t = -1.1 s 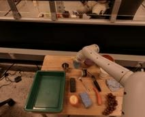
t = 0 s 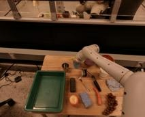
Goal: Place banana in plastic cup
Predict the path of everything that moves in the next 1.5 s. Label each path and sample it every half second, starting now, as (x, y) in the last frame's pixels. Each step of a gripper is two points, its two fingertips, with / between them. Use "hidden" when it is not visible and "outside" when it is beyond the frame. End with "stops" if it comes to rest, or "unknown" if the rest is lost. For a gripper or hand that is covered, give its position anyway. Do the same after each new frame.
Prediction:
robot's right gripper: (74, 60)/(75, 59) (74, 61)/(75, 57) (72, 64)/(77, 54) (72, 65)/(77, 54)

